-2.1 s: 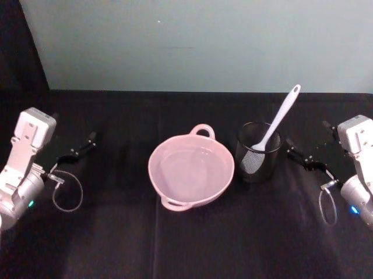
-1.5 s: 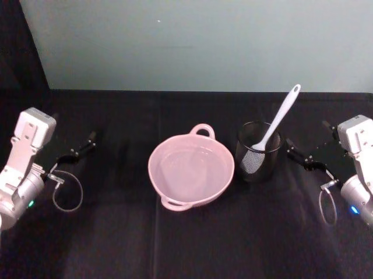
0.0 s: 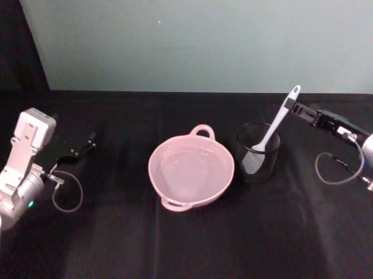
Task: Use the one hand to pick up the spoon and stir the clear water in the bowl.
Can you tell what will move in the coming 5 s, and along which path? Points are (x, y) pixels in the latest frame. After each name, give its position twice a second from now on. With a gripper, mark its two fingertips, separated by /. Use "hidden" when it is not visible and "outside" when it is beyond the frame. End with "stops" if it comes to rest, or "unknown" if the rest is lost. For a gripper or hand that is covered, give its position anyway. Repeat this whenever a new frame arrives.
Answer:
white spatula spoon: (271, 130) (271, 130) (271, 130) (271, 130) (271, 129) (268, 121) (245, 116) (223, 111) (204, 111) (199, 133) (185, 137)
robot's right gripper: (287, 104)/(310, 108) (278, 100)/(300, 105) (275, 98)/(297, 103) (278, 99)/(292, 102) (285, 101)/(289, 102) (287, 87)/(290, 86) (294, 37)/(298, 36) (230, 47)/(234, 44) (206, 88)/(210, 84) (201, 113)/(204, 110) (181, 117)/(184, 114)

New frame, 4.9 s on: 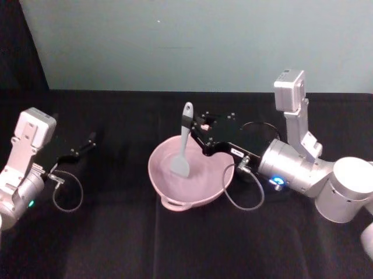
white spatula spoon: (184, 141) (191, 121) (206, 127) (182, 140) (183, 128) (190, 139) (191, 139) (185, 127) (182, 135) (180, 144) (192, 129)
robot's right gripper: (184, 121)/(187, 117) (189, 99)/(193, 96) (203, 106)/(206, 102) (181, 123)/(184, 120) (187, 100)/(191, 97) (205, 107)/(209, 104) (180, 122)/(184, 119) (183, 106)/(187, 103) (207, 101)/(211, 98) (186, 125)/(190, 121) (180, 103)/(184, 101)

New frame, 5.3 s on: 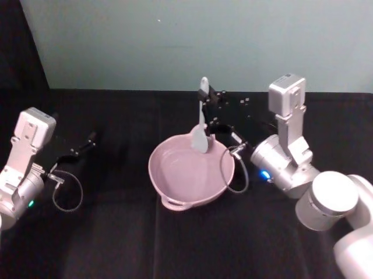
white spatula spoon: (202, 116) (194, 146) (178, 142) (196, 126) (199, 136) (179, 138) (193, 123) (210, 133) (183, 148) (186, 127) (189, 135)
robot's right gripper: (200, 94)/(204, 91) (201, 121)/(205, 117) (171, 122)/(175, 119) (195, 101)/(199, 99) (203, 110)/(207, 107) (178, 118)/(182, 115) (191, 101)/(195, 98) (209, 109)/(213, 106) (184, 123)/(187, 120) (186, 102)/(190, 100) (207, 101)/(211, 98)

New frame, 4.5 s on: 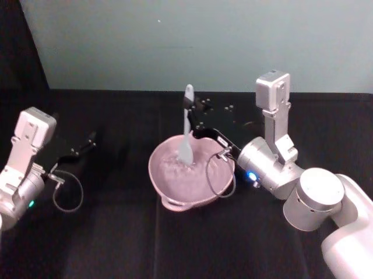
white spatula spoon: (186, 127) (189, 135) (186, 140) (188, 129) (201, 128) (215, 122) (244, 98) (283, 90) (283, 108) (275, 123) (272, 130)
robot's right gripper: (186, 102)/(190, 100) (207, 101)/(211, 98) (185, 116)/(189, 113) (181, 104)/(185, 102) (201, 102)/(205, 100) (216, 96)/(220, 94) (252, 65)/(256, 64) (307, 54)/(311, 54) (301, 77)/(304, 77) (289, 95)/(292, 95) (285, 102)/(288, 102)

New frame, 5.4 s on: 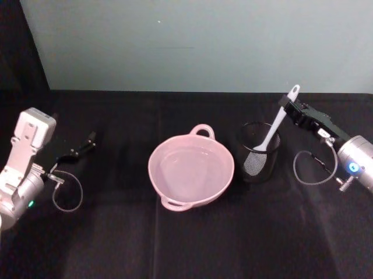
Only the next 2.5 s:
robot's right gripper: (282, 101)/(289, 101) (276, 99)/(294, 101) (277, 107)/(306, 103) (302, 119)/(337, 110) (311, 129)/(346, 122) (311, 129)/(346, 121)

